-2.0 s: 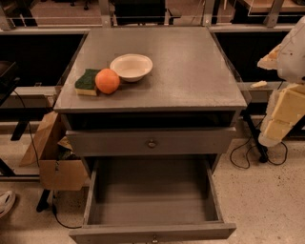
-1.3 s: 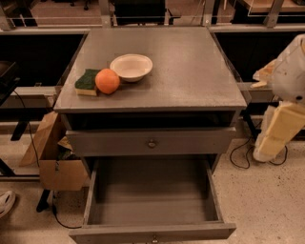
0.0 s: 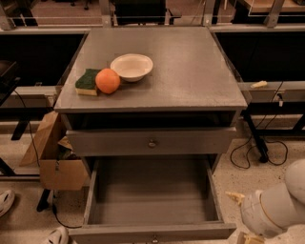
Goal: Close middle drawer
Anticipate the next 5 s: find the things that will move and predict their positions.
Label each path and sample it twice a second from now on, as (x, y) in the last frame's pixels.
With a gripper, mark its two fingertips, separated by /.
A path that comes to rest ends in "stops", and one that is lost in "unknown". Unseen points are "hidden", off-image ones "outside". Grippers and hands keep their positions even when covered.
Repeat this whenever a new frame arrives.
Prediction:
grey drawer with round knob: (152, 199) (152, 199) (152, 199) (152, 199) (152, 199) (152, 199) (152, 199) (153, 196) (153, 191) (153, 185) (153, 183)
robot gripper: (226, 193)/(234, 242) (216, 214)/(223, 242) (217, 215)/(224, 242) (209, 234)/(213, 242) (194, 242)/(196, 242) (184, 242)/(184, 242) (179, 241)/(179, 242) (181, 234)/(182, 242) (183, 223)/(187, 242) (186, 212)/(191, 242) (185, 208)/(191, 236)

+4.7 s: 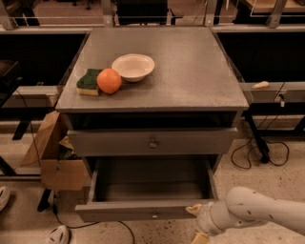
grey drawer with round knob: (153, 183) (152, 183) (152, 182) (152, 182) (152, 180) (152, 179) (152, 173) (152, 168) stops
robot gripper: (186, 209)/(193, 242) (185, 208)/(189, 231) (183, 207)/(186, 219) (182, 206)/(183, 210) (182, 205)/(183, 208) (182, 202)/(182, 208) (183, 191)/(184, 216) (184, 182)/(186, 221) (182, 184)/(182, 213) (180, 187)/(178, 204) (179, 190)/(178, 197)

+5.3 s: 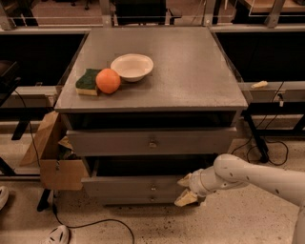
robot gripper: (178, 183)/(176, 204) (178, 180)/(178, 211) (178, 179)/(178, 214) (178, 178)/(177, 213) (177, 178)/(176, 213) (176, 178)/(175, 212) (174, 177)/(173, 208) (171, 179)/(170, 193) (170, 182)/(170, 184) stops

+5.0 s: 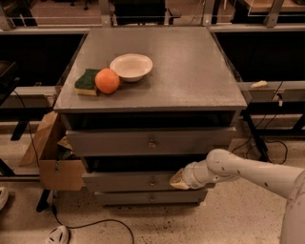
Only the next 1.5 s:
robot gripper: (170, 181)/(171, 184) (173, 173)/(172, 201) (174, 171)/(173, 206) (181, 171)/(178, 210)

